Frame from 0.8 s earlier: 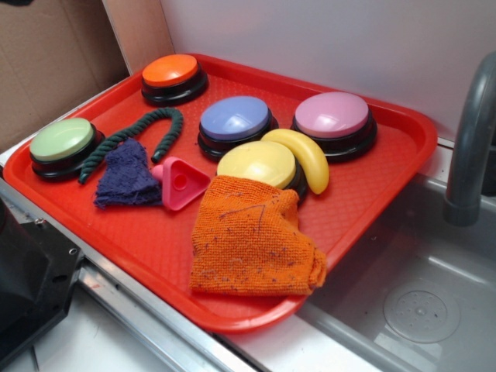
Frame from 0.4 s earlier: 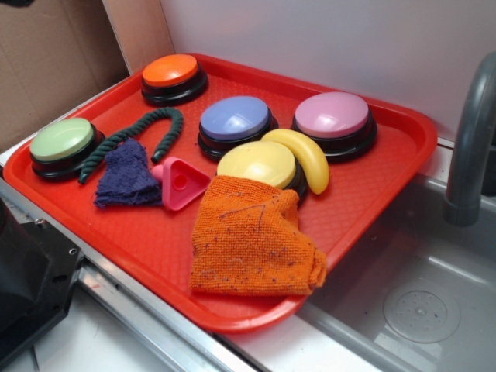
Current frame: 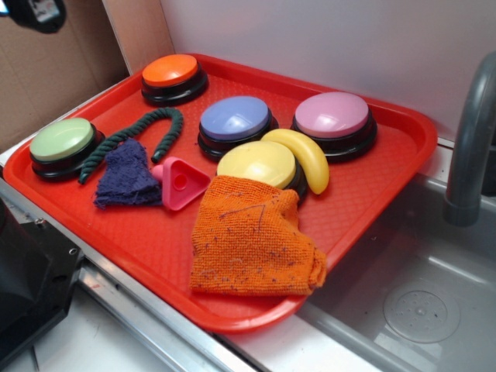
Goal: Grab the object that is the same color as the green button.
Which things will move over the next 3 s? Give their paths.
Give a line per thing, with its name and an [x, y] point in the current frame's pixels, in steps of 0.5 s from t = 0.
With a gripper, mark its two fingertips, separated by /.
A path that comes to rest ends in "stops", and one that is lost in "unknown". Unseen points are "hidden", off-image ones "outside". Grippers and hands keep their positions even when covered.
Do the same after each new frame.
dark green rope: [137, 135] [137, 135] [137, 135] [137, 135] [138, 124] [140, 111] [141, 98]
robot's right gripper: [15, 17]/[53, 29] [69, 52]/[108, 62] [106, 102]/[143, 111] [117, 120]/[153, 134] [130, 129]/[161, 141] [137, 134]/[151, 138] [129, 91]/[142, 93]

